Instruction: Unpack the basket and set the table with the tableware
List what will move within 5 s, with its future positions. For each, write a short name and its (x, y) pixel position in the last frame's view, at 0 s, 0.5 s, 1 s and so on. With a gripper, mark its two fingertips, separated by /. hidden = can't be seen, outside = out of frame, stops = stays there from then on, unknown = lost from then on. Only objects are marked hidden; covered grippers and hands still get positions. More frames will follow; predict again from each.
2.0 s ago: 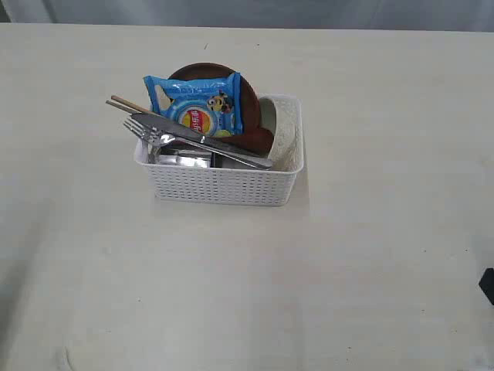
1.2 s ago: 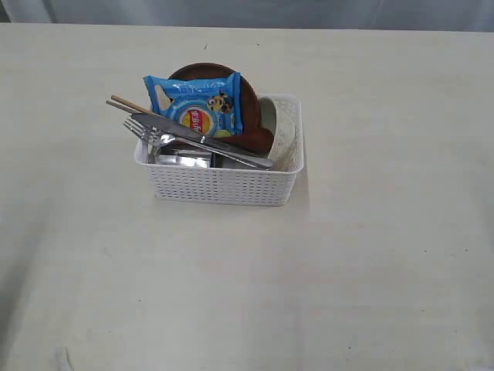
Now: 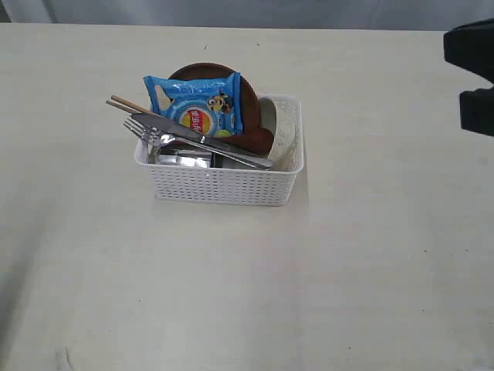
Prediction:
silver fork: (191, 144) (191, 144) (191, 144) (191, 144) (191, 144) (191, 144) (191, 139) (190, 115) (102, 165) (76, 238) (118, 217)
robot's right gripper: (453, 45)/(454, 45) (437, 71)/(437, 71) (348, 90)/(348, 89) (221, 89)/(238, 69) (206, 130)/(219, 110) (192, 145)/(204, 124) (196, 161)/(206, 142) (197, 125)/(199, 122) (106, 174)/(111, 171) (73, 239)/(78, 238) (112, 223)/(116, 222)

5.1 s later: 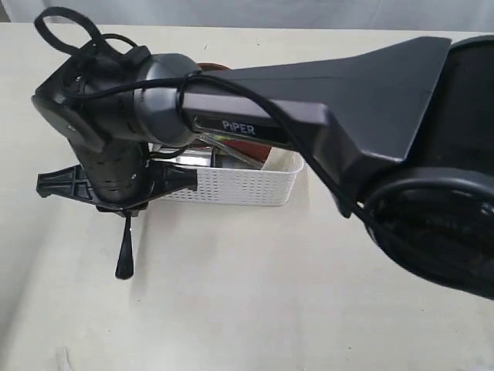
silver fork: (130, 209) (161, 198) (132, 222) (143, 215) (152, 208) (156, 212) stops
silver table knife: (199, 135) (221, 134) hidden hidden (221, 134) hidden (221, 134) (221, 134) (221, 132) stops
wooden chopstick: (187, 128) (208, 128) hidden hidden (208, 128) hidden (208, 128) (208, 128) (209, 126) (210, 124) (211, 122)
wooden chopstick: (183, 131) (205, 129) hidden hidden (205, 129) hidden (205, 129) (205, 129) (206, 128) (208, 126) (210, 124)
dark wooden spoon: (218, 144) (236, 138) hidden hidden (236, 138) (236, 138) (236, 138) (236, 138) (237, 140) (238, 142) (239, 144)
white plastic basket: (221, 151) (244, 145) stops
robot's right gripper: (124, 214)/(128, 214) (160, 202)/(164, 201) (130, 213)/(135, 213) (149, 209)/(153, 209) (152, 209)/(157, 208) (134, 208)/(168, 206) (122, 149)/(164, 133) (206, 101)/(232, 75) (227, 141)/(243, 115) (210, 142)/(224, 117) (214, 139)/(218, 130)

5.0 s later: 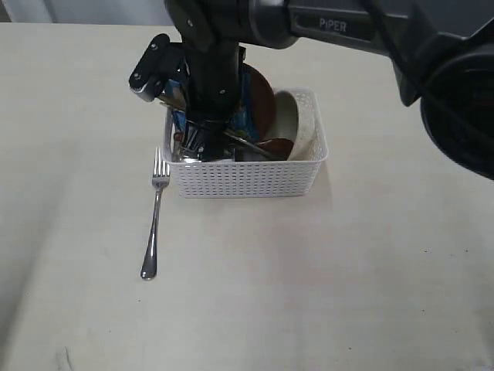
silver table knife: (221, 129) (219, 123) (218, 101) (234, 56) (309, 23) (398, 92) (434, 180) (411, 198) (399, 199) stops
wooden chopstick: (211, 122) (211, 113) (212, 90) (225, 45) (300, 10) (393, 74) (431, 163) (415, 188) (410, 189) stops
robot's right gripper: (214, 139)/(218, 130) (215, 134)/(218, 127) (208, 106)/(212, 98) (204, 57)/(209, 49) outside (419, 74)/(428, 71) (416, 167)/(425, 167) (398, 184)/(409, 184) (384, 154)/(418, 157) (318, 153)/(336, 145) (234, 123)/(250, 106)

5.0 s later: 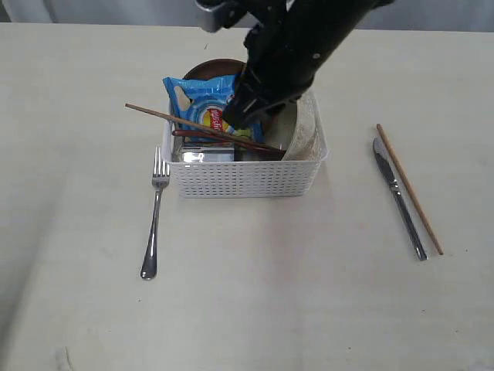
wooden chopstick: (203, 128) (203, 128) (204, 129) (208, 128) (206, 113) (209, 75) (241, 30) (383, 78) (473, 121) (461, 150) (448, 180)
dark wooden spoon: (233, 142) (233, 142) (234, 143) (237, 144) (231, 137) (236, 113) (265, 68) (392, 105) (471, 137) (456, 159) (441, 181)
white plastic basket: (244, 145) (244, 145) (244, 145) (242, 146) (231, 152) stops
robot's right gripper: (241, 129)/(256, 112) (191, 123)/(205, 105) (183, 140)/(202, 115) (185, 143)/(195, 131) (184, 118)/(188, 113) (174, 71)/(179, 66) (192, 0)/outside outside (422, 123)/(429, 124) (400, 149)/(407, 149) (410, 150)/(416, 149)

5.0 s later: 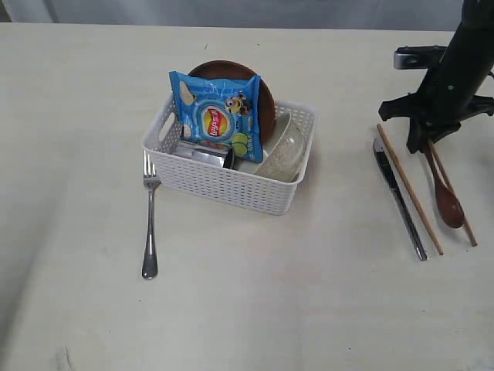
wooden chopstick: (448, 182) (438, 191) (442, 187) stops
dark wooden spoon: (440, 182) (422, 191) stops
white plastic basket: (231, 152) (231, 152) (231, 152) (231, 152) (231, 153) (231, 154) (230, 155) (235, 140) (253, 119) (272, 99) (275, 96)
robot's right gripper: (410, 150)/(417, 150) (400, 159)/(421, 158) (390, 87)/(412, 88) (253, 101)/(270, 88) (216, 161)/(226, 140) (217, 170)/(229, 142) (203, 172)/(218, 144) (234, 161)/(235, 158) (276, 109)/(277, 107) (267, 103)/(270, 97) (280, 79)/(284, 76)

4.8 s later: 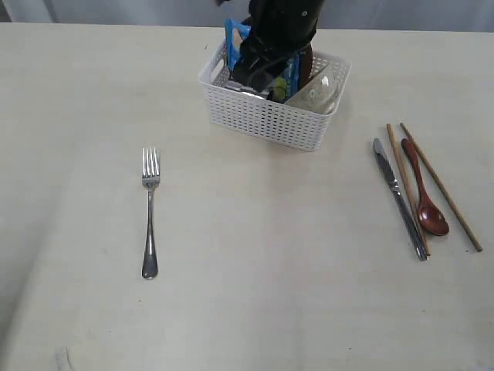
silver table knife: (399, 199) (399, 199) (399, 199) (399, 199) (399, 199) (398, 199) (392, 200) (379, 201) (344, 199) stops
robot's right gripper: (254, 90)/(274, 66) (337, 89)/(337, 89) (404, 178)/(408, 177) (385, 185)/(406, 182) (381, 179)/(401, 179) (379, 190)/(399, 190) (385, 195)/(395, 195) (373, 193)/(381, 192) (350, 181)/(350, 181) (322, 197)/(346, 195) (329, 208)/(354, 207)

